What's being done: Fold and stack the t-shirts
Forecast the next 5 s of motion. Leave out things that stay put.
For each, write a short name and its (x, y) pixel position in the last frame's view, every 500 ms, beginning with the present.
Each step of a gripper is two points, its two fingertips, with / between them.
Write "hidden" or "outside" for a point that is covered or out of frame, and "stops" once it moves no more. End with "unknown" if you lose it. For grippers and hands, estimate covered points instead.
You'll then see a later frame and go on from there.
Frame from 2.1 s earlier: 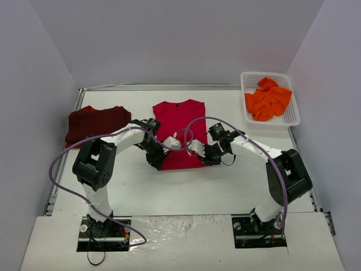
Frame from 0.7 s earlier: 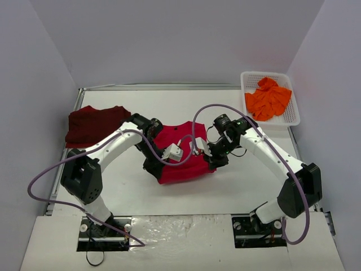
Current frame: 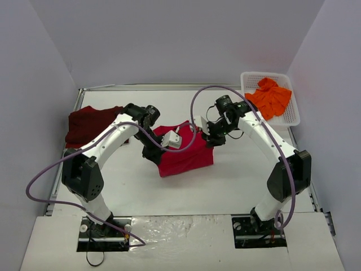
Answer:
bright red t-shirt: (183, 149) (182, 147) (181, 145) (181, 143) (180, 142) stops
left gripper: (157, 164)/(159, 163) (154, 154)/(157, 152) (153, 145)/(155, 144) (152, 139)/(154, 138) (152, 141)/(161, 127) (139, 141)/(149, 125) (125, 142)/(136, 123) (112, 141)/(117, 119) (103, 139)/(102, 114) stops
right gripper: (209, 147)/(207, 145) (204, 136)/(202, 134) (201, 128)/(199, 126) (199, 124)/(197, 123) (197, 126)/(190, 116) (201, 131)/(189, 121) (205, 137)/(189, 126) (193, 148)/(173, 139) (175, 160)/(156, 156) (162, 171)/(150, 163) (148, 177)/(147, 152)

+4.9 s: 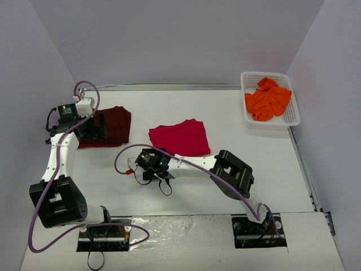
left gripper: (104, 138)/(103, 113) (105, 138)/(103, 114) (117, 137)/(115, 114) (132, 134)/(129, 112) (146, 131)/(142, 111) (154, 131)/(151, 112) (159, 130)/(156, 112) (163, 129)/(160, 112) (163, 129)/(161, 114) (162, 129)/(161, 118) (161, 128)/(161, 124)
right gripper: (144, 178)/(144, 151) (156, 174)/(155, 156) (159, 168)/(157, 154) (159, 162)/(158, 152) (160, 157)/(159, 151) (160, 156)/(159, 151) (160, 153)/(159, 149) stops

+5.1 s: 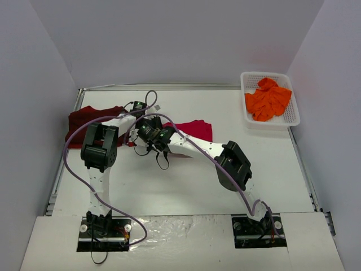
bright red t-shirt: (184, 138) (183, 140) (175, 136) (164, 130) (145, 122) (121, 115) (114, 115) (109, 115) (105, 116) (103, 118) (101, 120)
left gripper: (161, 128)/(161, 125) (159, 128)/(160, 126) (154, 126)/(156, 124) (148, 123)/(150, 122) (134, 114)/(136, 113) (113, 105)/(115, 104) (103, 106)/(105, 105) (94, 109)/(96, 107) (87, 111)/(89, 110) (83, 115)/(85, 113) (80, 119)/(82, 117)
right gripper: (159, 152)/(158, 148) (165, 160)/(146, 158) (187, 153)/(169, 146) (214, 141)/(205, 125) (216, 144)/(207, 127) (215, 147)/(205, 130) (214, 149)/(204, 132) (214, 151)/(203, 134) stops

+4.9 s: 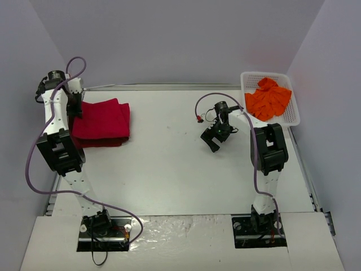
bright red t-shirt: (102, 120) (99, 122) (98, 123) (97, 123) stops
left gripper: (80, 118)/(82, 116) (78, 121)/(80, 120) (79, 125)/(81, 123) (79, 126)/(83, 124) (80, 128)/(84, 125) (70, 110)/(71, 88) (85, 117)/(84, 95) (91, 119)/(90, 97) (84, 118)/(84, 105) (77, 121)/(80, 117) (73, 124)/(76, 121)
right gripper: (214, 152)/(201, 136) (214, 152)/(201, 136) (214, 151)/(201, 136) (215, 149)/(202, 133) (215, 146)/(203, 131) (215, 146)/(203, 130) (218, 146)/(205, 130) (221, 147)/(209, 130) stops

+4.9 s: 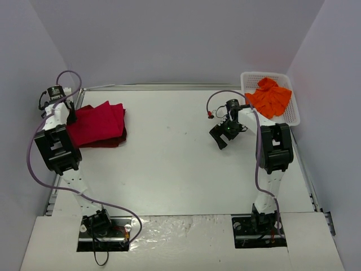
left gripper: (73, 123)/(76, 120) (74, 127)/(77, 125) (75, 120)/(74, 100) (93, 130)/(90, 104) (106, 143)/(105, 118) (108, 149)/(107, 124) (107, 155)/(107, 131) (107, 159)/(106, 135) (106, 161)/(105, 137) stops
right gripper: (222, 149)/(210, 132) (221, 149)/(209, 133) (218, 139)/(210, 121) (223, 135)/(214, 119) (228, 137)/(217, 124) (230, 148)/(221, 131) (234, 154)/(226, 135) (235, 155)/(227, 135) (236, 156)/(227, 136) (237, 157)/(227, 137) (236, 159)/(225, 140)

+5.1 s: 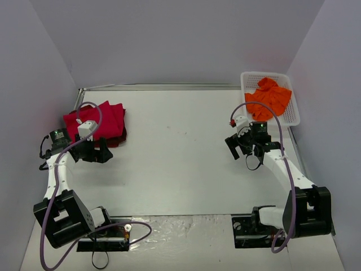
right gripper: (236, 159)/(225, 140) (235, 160)/(225, 140) (234, 158)/(222, 139) (234, 155)/(223, 135) (233, 153)/(223, 132) (232, 153)/(223, 132) (231, 154)/(222, 133) (231, 154)/(222, 133) (231, 154)/(222, 133) (230, 155)/(220, 135) (228, 157)/(217, 138)

